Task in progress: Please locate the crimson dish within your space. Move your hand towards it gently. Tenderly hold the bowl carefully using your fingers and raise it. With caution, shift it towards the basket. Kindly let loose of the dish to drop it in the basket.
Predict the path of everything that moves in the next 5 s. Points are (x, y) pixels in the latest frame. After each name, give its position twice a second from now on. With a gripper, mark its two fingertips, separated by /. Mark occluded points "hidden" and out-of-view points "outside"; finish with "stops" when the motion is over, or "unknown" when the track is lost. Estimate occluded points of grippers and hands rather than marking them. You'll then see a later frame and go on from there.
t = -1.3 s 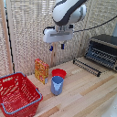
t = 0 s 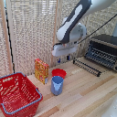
red bowl: (59, 74) (59, 74) (59, 74) (59, 74) (58, 74) (58, 71) (60, 61) (59, 51) (53, 47) (40, 55) (27, 62)
gripper: (68, 59)/(60, 61) (68, 67)/(59, 69) (69, 72)/(60, 73) (69, 74)/(60, 76) (66, 75)/(62, 76) (64, 72)/(64, 72) (67, 60)/(67, 60) (67, 50)/(67, 50) (61, 45)/(61, 45) (50, 49)/(50, 49) (38, 58)/(38, 58)

